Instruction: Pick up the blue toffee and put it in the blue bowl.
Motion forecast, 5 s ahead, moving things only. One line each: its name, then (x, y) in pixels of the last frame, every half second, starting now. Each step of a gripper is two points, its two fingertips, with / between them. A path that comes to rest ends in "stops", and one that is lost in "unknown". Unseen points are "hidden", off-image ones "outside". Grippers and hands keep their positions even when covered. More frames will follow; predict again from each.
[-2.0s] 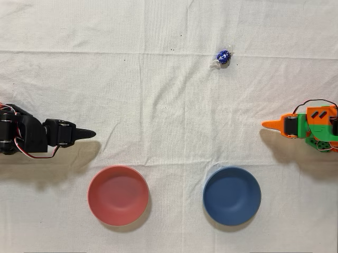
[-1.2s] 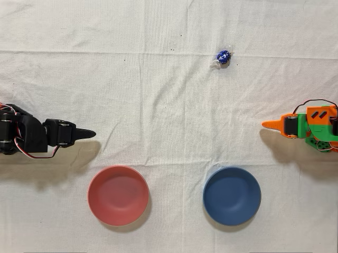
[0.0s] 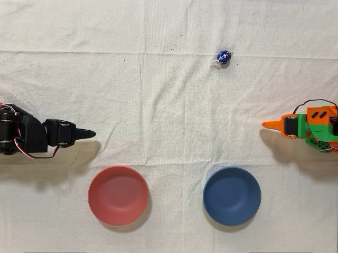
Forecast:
gripper: (262, 125)/(262, 125) (262, 125)/(262, 125) (262, 125)/(262, 125) (262, 123)/(262, 123) (265, 107)/(265, 107) (262, 91)/(262, 91) (254, 75)/(249, 70) (247, 70)/(233, 56) (240, 67)/(227, 55) (230, 64)/(217, 52) (229, 61)/(217, 49)

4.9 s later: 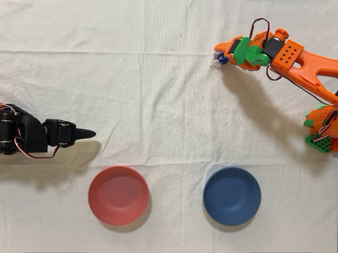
blue wrapped toffee: (223, 57) (222, 58) (221, 58) (225, 58) (234, 75) (242, 134) (238, 189) (234, 194) (230, 198) (219, 202) (219, 203)
gripper: (229, 62)/(217, 50) (227, 61)/(215, 50) (225, 62)/(217, 56) (231, 60)/(224, 53) (238, 83)/(229, 79) (244, 146)/(235, 148) (240, 190)/(233, 197) (231, 198)/(224, 204) (232, 201)/(225, 208) (233, 197)/(221, 209) (234, 196)/(221, 207)

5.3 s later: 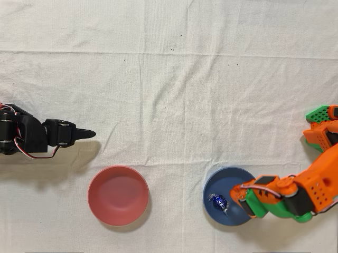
gripper: (234, 190)/(234, 190) (247, 149)/(247, 149) (265, 126)/(265, 126) (263, 128)/(263, 128) (256, 128)/(256, 128) (261, 128)/(261, 128) stops

